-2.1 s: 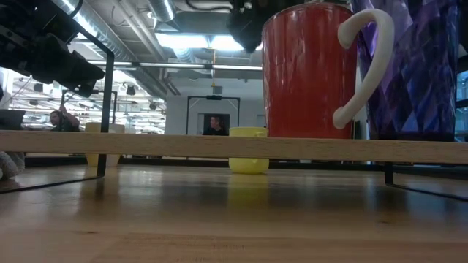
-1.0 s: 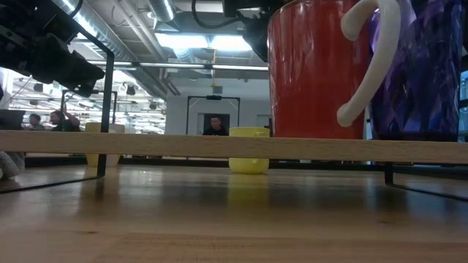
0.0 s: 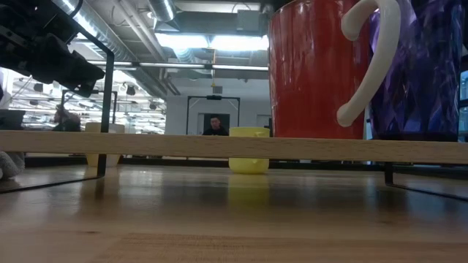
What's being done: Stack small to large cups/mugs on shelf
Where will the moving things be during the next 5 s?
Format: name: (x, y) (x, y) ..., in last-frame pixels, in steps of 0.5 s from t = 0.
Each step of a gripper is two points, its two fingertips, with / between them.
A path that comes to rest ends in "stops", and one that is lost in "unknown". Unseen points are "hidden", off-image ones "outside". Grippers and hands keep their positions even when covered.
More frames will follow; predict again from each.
red mug with white handle: (327, 68) (327, 68) (327, 68) (327, 68) (327, 68) (326, 68) (323, 68) (316, 70) stops
right gripper: (333, 11)/(337, 11) outside outside outside outside (411, 6)/(417, 5) (397, 18)/(405, 17) (378, 19)/(387, 19) outside outside (276, 29)/(281, 29)

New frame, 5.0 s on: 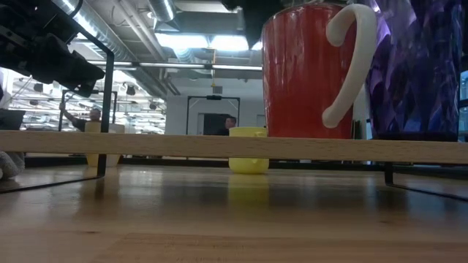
right gripper: (276, 29)/(281, 29) (283, 42)/(287, 42) (290, 49)/(294, 49) (297, 56)/(301, 56) (277, 48)/(281, 47) (224, 28)/(228, 27) (209, 25)/(213, 24) (204, 25)/(207, 24) (203, 32)/(205, 30) (201, 36)/(201, 30) (201, 28)/(202, 24)

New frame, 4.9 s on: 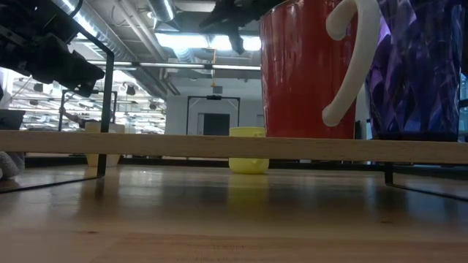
small yellow cup: (249, 150) (249, 150) (249, 150) (249, 150) (249, 150) (249, 150) (249, 150) (249, 150) (245, 150) (221, 149) (186, 148)
left gripper: (103, 75)/(102, 72) (98, 57)/(97, 53) (94, 38)/(92, 35) (89, 20)/(87, 17) (83, 42)/(80, 40) (76, 65)/(74, 63) (77, 62)/(75, 60) stops
right gripper: (199, 28)/(200, 25) (210, 24)/(209, 19) (221, 19)/(219, 14) (233, 14)/(229, 9) (236, 15)/(235, 12) (239, 16)/(242, 15) (274, 71)/(279, 71) (276, 112)/(281, 112) (269, 131)/(273, 130) (245, 135)/(248, 134) (204, 122)/(207, 122)

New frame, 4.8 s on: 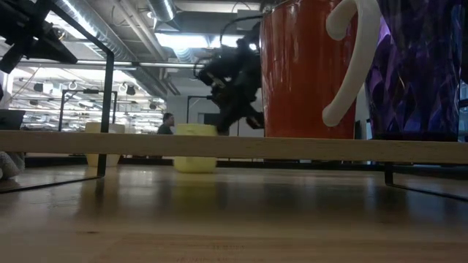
small yellow cup: (195, 148) (171, 148) stops
left gripper: (77, 62)/(75, 60) (80, 56)/(78, 54) (86, 56)/(83, 54) outside (167, 10)/(164, 8) (155, 35)/(152, 34) (150, 55)/(147, 54) (154, 57)/(151, 56) (109, 83)/(107, 81) (112, 91)/(110, 90) (124, 107)/(121, 106)
right gripper: (218, 131)/(222, 131) (182, 107)/(185, 107) outside outside outside outside outside outside (199, 1)/(202, 0) (199, 2)/(202, 1) (201, 7)/(203, 4)

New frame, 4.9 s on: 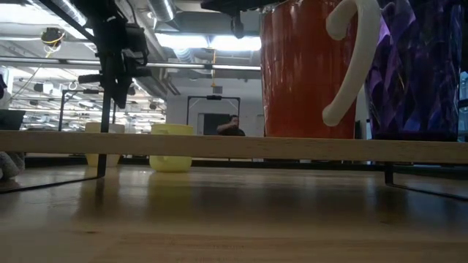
yellow and white striped mug: (104, 144) (104, 144) (104, 144) (104, 144) (104, 144) (104, 144) (104, 144) (106, 144) (110, 144) (111, 145) (114, 145)
left gripper: (123, 108)/(120, 107) (127, 103)/(124, 102) (131, 97)/(128, 97) (130, 99)/(126, 99) (126, 110)/(117, 109) (126, 119)/(114, 116) (124, 129)/(114, 125) (126, 129)/(120, 126) (128, 129)/(125, 127) (128, 130)/(124, 127) (131, 132)/(126, 129)

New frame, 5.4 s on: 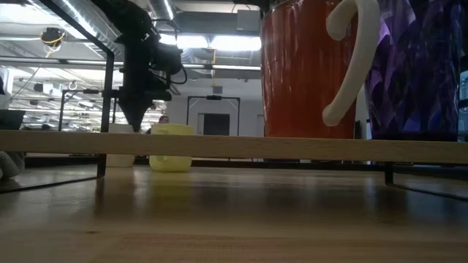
yellow and white striped mug: (120, 145) (160, 138) (200, 131) (222, 125) (219, 120) (214, 111) (205, 83) (198, 67) (195, 68) stops
left gripper: (137, 132)/(135, 130) (174, 123)/(171, 121) (211, 114)/(208, 111) (232, 106)/(229, 104) (231, 100)/(228, 98) (229, 89)/(225, 86) (224, 53)/(217, 50) (222, 31)/(213, 29) (224, 29)/(215, 27) stops

